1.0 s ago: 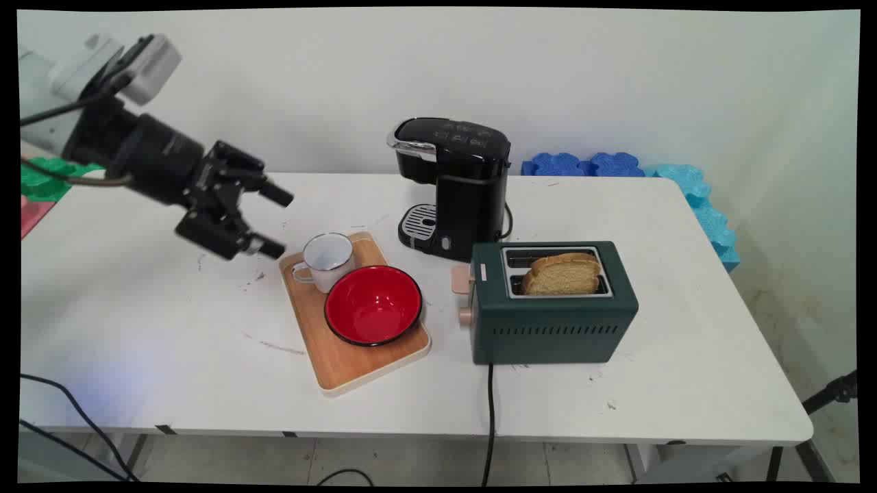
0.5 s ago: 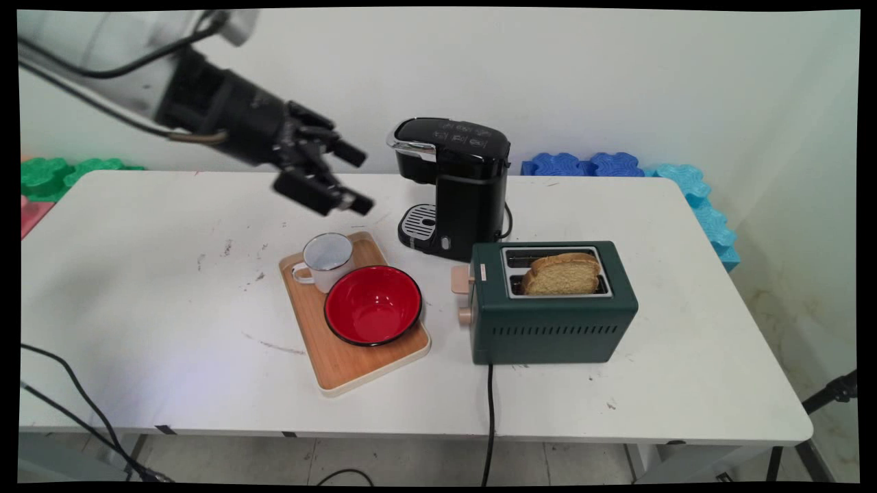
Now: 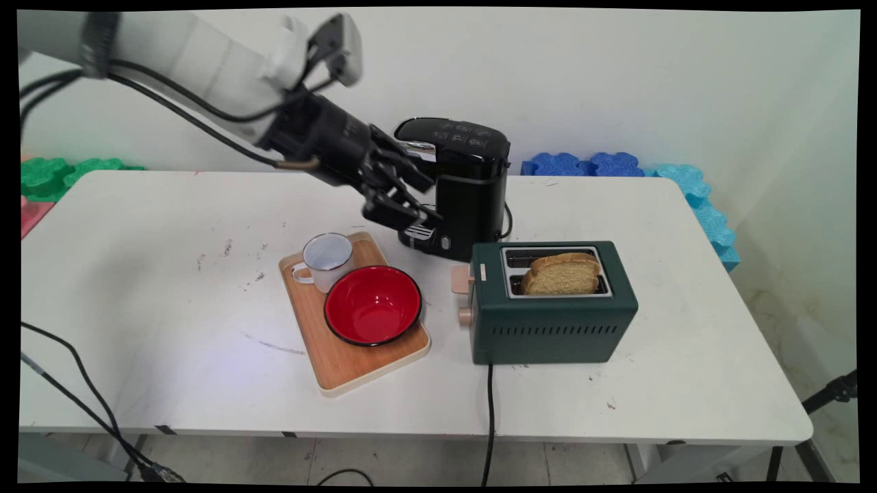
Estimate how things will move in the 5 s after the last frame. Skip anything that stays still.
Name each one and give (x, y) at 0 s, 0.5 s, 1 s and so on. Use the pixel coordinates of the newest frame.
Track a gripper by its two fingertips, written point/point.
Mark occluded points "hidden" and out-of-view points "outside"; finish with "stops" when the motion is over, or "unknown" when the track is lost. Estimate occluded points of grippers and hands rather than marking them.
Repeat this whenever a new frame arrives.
pink toaster lever: (460, 278) (460, 278) (460, 278) (460, 279) (460, 281) (460, 285) (460, 292) (460, 296) (460, 300) (460, 303) (460, 307)
black robot gripper: (429, 185)/(438, 222) (443, 215)/(446, 240) (457, 245)/(454, 258) (465, 266)/(460, 271) (467, 272)/(461, 278) (466, 276)/(461, 282) (464, 279)/(459, 286) (463, 283)/(458, 290) (463, 286)/(458, 293) stops

